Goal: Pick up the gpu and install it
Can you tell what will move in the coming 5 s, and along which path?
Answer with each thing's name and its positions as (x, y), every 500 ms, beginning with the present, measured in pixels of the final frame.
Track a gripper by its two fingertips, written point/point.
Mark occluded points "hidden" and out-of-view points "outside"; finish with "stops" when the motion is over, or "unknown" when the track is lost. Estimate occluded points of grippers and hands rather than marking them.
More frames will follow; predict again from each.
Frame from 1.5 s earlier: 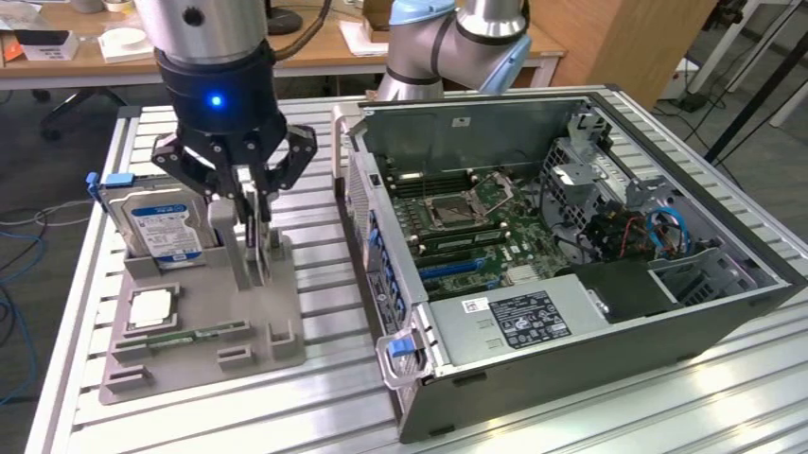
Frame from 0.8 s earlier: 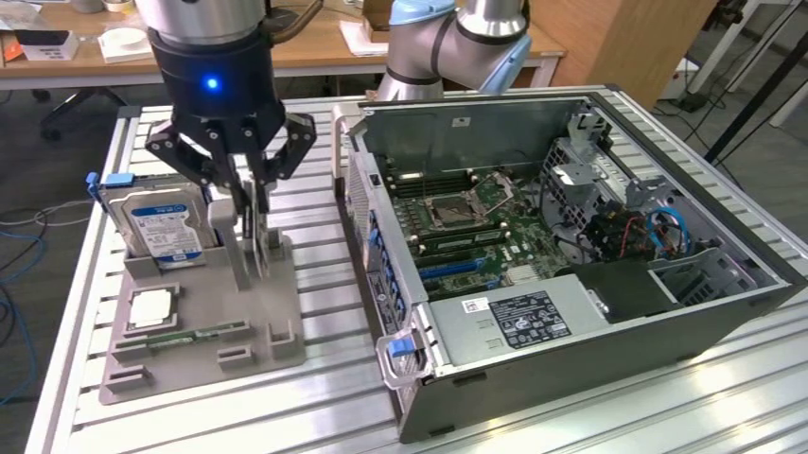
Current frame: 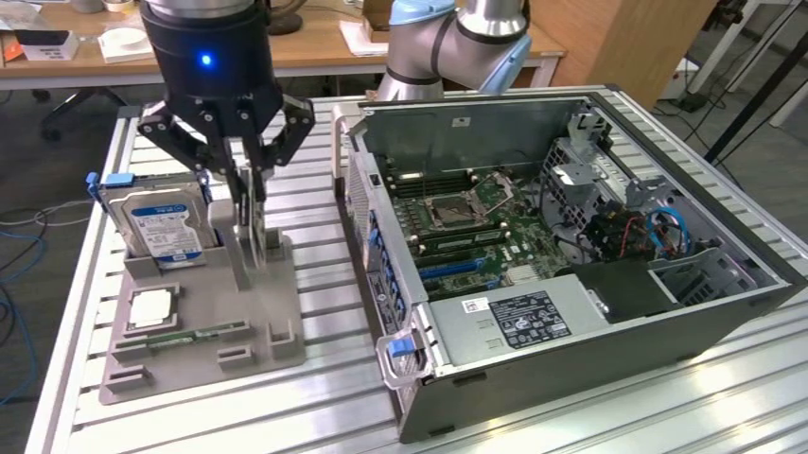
graphics card: (249, 206) (247, 199) (245, 192) (243, 185) (242, 178) (240, 171) (238, 165) (237, 159) (238, 156) stops
gripper: (260, 199)/(242, 200) (258, 192)/(239, 193) (256, 184)/(237, 185) (254, 176)/(235, 177) (252, 168)/(232, 169) (251, 165)/(231, 166) (250, 160)/(230, 161) (248, 150)/(228, 151) stops

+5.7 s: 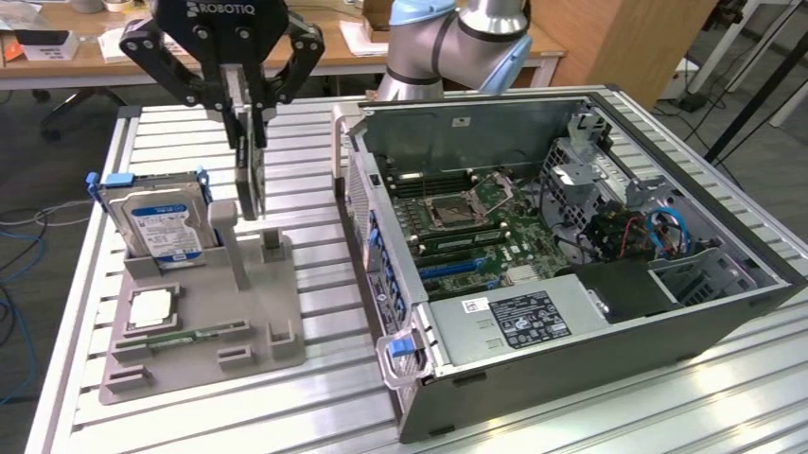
graphics card: (249, 154) (261, 153) (274, 151) (286, 150) (296, 148) (306, 147) (316, 146) (327, 145) (337, 143) (348, 142) (360, 141)
gripper: (258, 145)/(237, 145) (271, 143)/(251, 144) (283, 141)/(264, 142) (294, 140)/(275, 141) (304, 139)/(284, 139) (313, 137)/(294, 138) (323, 136)/(304, 137) (332, 135)/(314, 136) (343, 134)/(325, 135) (354, 133)/(336, 133) (365, 131)/(347, 132)

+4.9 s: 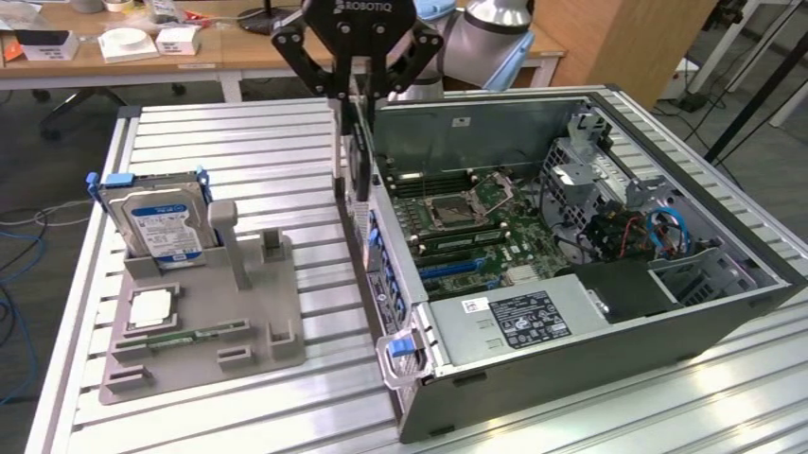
graphics card: (357, 141) (369, 140) (381, 139) (392, 137) (404, 136) (416, 134) (427, 133) (439, 132) (451, 130) (462, 129) (473, 128)
gripper: (363, 132)/(345, 132) (374, 130)/(356, 131) (385, 129)/(368, 130) (396, 128)/(379, 128) (408, 126)/(391, 127) (419, 125)/(403, 126) (430, 124)/(414, 124) (442, 123)/(426, 123) (453, 122)/(438, 122) (465, 120)/(449, 121) (476, 119)/(461, 120)

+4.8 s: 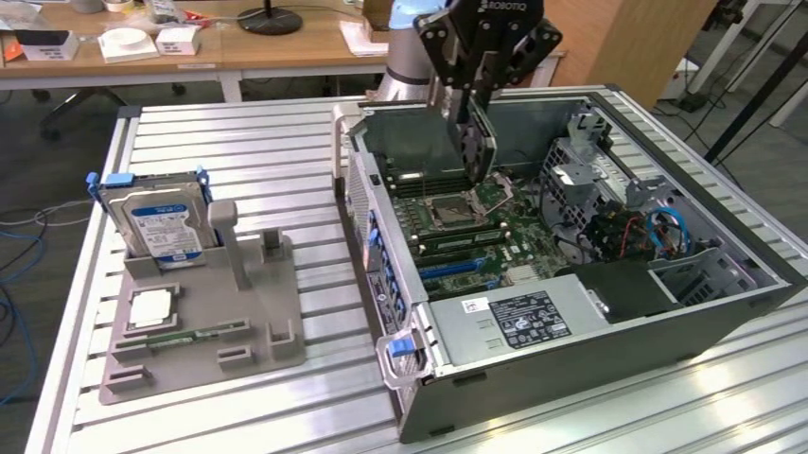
graphics card: (468, 129) (479, 127) (488, 126) (497, 125) (507, 124) (515, 123) (519, 123) (523, 122) stops
gripper: (471, 120)/(456, 120) (482, 119)/(467, 119) (492, 118)/(477, 118) (502, 117)/(487, 117) (511, 116)/(496, 116) (519, 115)/(505, 115) (528, 114)/(514, 114) (535, 113)/(521, 113) stops

